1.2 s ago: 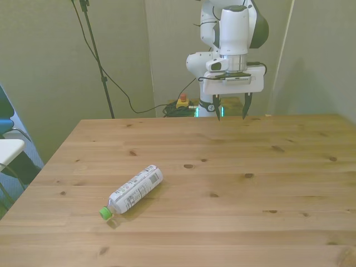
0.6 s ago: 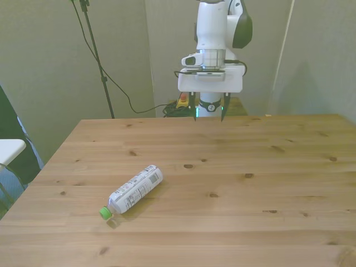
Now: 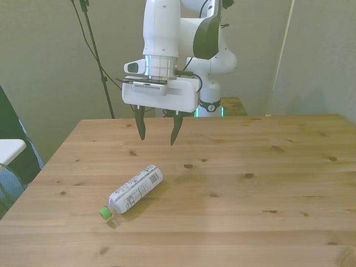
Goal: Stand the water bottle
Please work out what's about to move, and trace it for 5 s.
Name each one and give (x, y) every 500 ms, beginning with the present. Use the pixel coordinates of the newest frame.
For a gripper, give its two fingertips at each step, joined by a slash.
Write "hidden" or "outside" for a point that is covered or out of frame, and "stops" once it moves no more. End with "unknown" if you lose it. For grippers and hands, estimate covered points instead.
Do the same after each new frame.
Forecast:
water bottle with green cap: (134, 191) (134, 191) (134, 191) (134, 191) (134, 191) (136, 190) (141, 189) (151, 190) (166, 182) (184, 180) (192, 187)
gripper: (145, 136)/(171, 142) (116, 149)/(140, 157) (97, 184)/(121, 195) (100, 205)/(123, 218) (100, 208)/(123, 221) (106, 209)/(120, 217) (114, 207)/(120, 211) (124, 192)/(132, 197) (146, 169)/(153, 174) (170, 157)/(179, 161) (183, 170)/(191, 176)

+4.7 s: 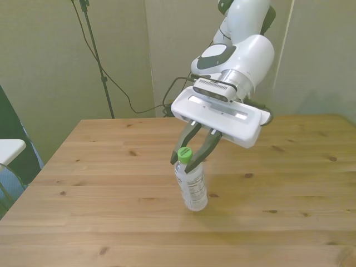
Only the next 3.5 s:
water bottle with green cap: (191, 182) (192, 191) (193, 195) (193, 193) stops
gripper: (178, 162)/(187, 167) (181, 174)/(189, 180) (182, 174)/(190, 180) (178, 166)/(197, 179) (169, 123)/(200, 135) (200, 131)/(235, 139) (222, 138)/(255, 138) (217, 144)/(246, 141)

